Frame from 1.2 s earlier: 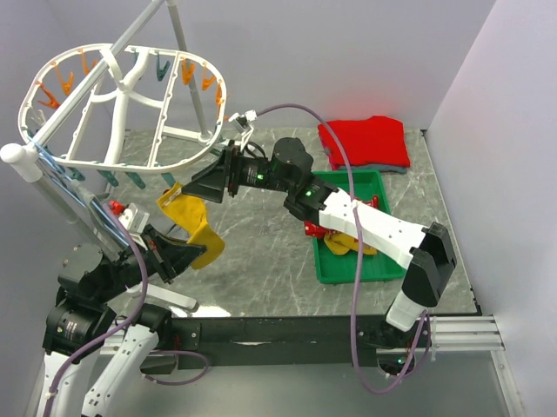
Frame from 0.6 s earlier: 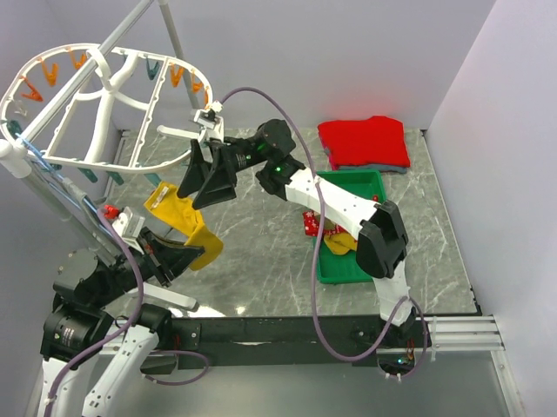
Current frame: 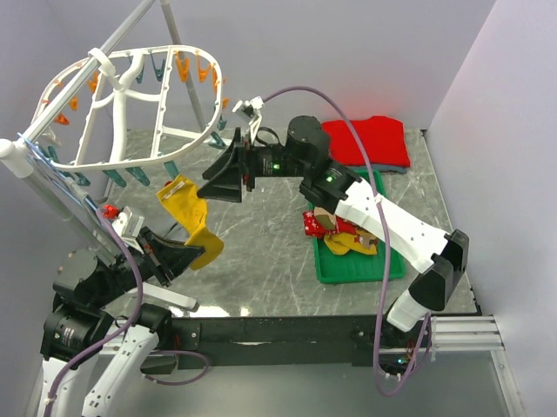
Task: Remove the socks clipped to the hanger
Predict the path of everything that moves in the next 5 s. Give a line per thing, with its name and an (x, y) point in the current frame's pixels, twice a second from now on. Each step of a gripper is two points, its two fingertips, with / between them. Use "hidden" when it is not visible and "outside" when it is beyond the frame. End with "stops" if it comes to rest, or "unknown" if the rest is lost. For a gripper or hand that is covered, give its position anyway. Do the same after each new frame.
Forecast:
yellow sock: (191, 221) (189, 222) (190, 222) (189, 226) (188, 227) (185, 222) (198, 240) (206, 258) stops
white oval clip hanger: (127, 110) (115, 112) (121, 112) (114, 113) (111, 112) (113, 116) (115, 114) (113, 110) (120, 110) stops
robot's right gripper: (197, 192)/(202, 176) (203, 207)/(201, 192) (195, 185)/(206, 181) (158, 179)/(168, 176) (145, 175)/(156, 172) (147, 174)/(149, 173) (148, 166)/(151, 164) (158, 197)/(175, 191) (196, 220)/(211, 208) (222, 244)/(229, 227) (218, 270)/(215, 250)

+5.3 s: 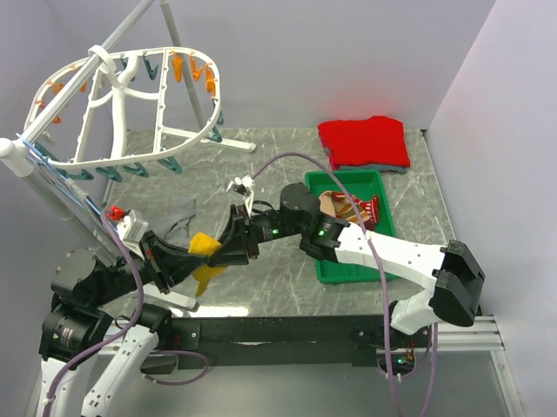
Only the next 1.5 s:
yellow sock: (205, 259) (228, 235) (341, 211) (351, 227)
robot's left gripper: (207, 256)/(207, 256) (196, 242)/(211, 260) (195, 241)/(212, 262) (199, 245)/(214, 269)
robot's right gripper: (208, 263)/(207, 256) (233, 233)/(233, 233) (347, 207)/(347, 207) (344, 221)/(374, 226)

